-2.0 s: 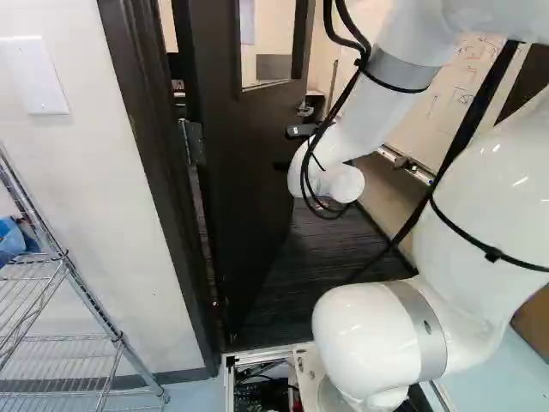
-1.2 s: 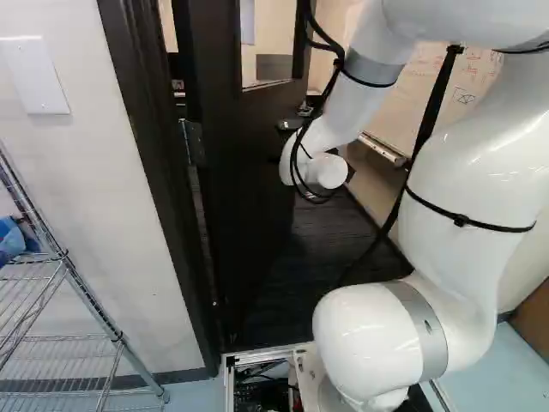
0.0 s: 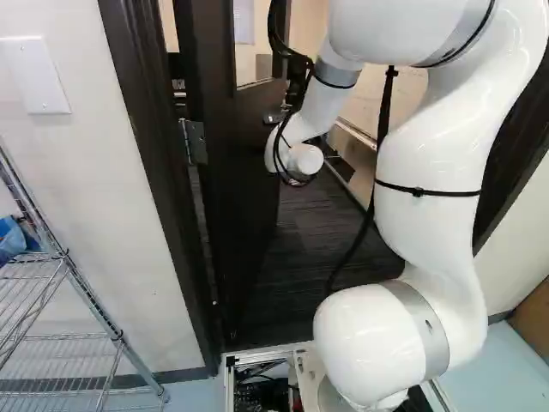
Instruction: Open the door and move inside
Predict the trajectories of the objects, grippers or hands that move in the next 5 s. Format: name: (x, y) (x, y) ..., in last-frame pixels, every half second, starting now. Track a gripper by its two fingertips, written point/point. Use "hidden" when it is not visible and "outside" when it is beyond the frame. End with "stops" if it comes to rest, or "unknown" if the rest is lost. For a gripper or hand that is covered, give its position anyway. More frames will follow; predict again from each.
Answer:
dark door with window and lever handle: (234, 154) (227, 154) (219, 154) (213, 154) (209, 154) (203, 154) stops
robot's right gripper: (259, 147)/(288, 144) (249, 145)/(278, 141) (240, 145)/(266, 138) (232, 143)/(258, 136) (225, 142)/(250, 134) (216, 142)/(241, 133) (211, 142)/(236, 133) (219, 142)/(244, 133) (230, 142)/(255, 134) (246, 141)/(272, 136) (263, 141)/(291, 140)

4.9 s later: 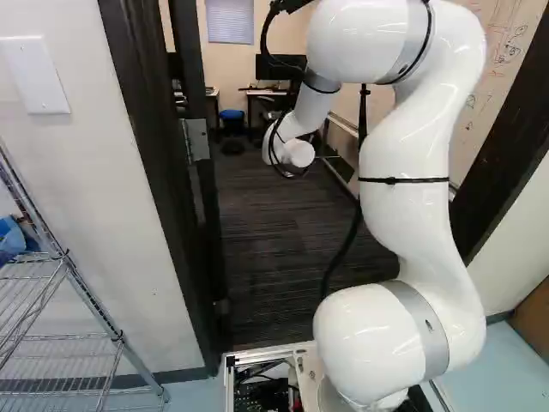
robot's right gripper: (260, 141)/(288, 139) (274, 143)/(303, 143) (278, 144)/(308, 145) (279, 146)/(309, 147) (280, 152)/(311, 152) (281, 163)/(315, 163) (283, 175)/(319, 174) (284, 184)/(321, 182) stops

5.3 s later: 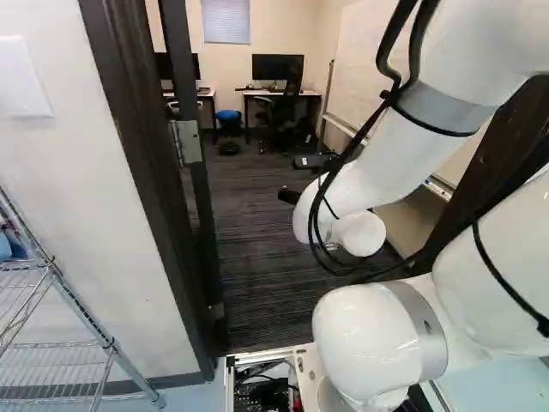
dark door with window and lever handle: (194, 157) (166, 163) (151, 168) (135, 173) (121, 177) (107, 181) (95, 192) (86, 204) (81, 211) (77, 215) (73, 218)

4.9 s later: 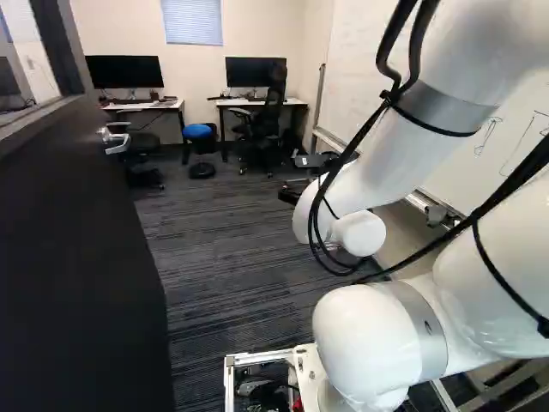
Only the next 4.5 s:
dark door with window and lever handle: (74, 217) (70, 222) (68, 227) (68, 227) (71, 226) (72, 226) (68, 236) (62, 255) (53, 291) (48, 335)

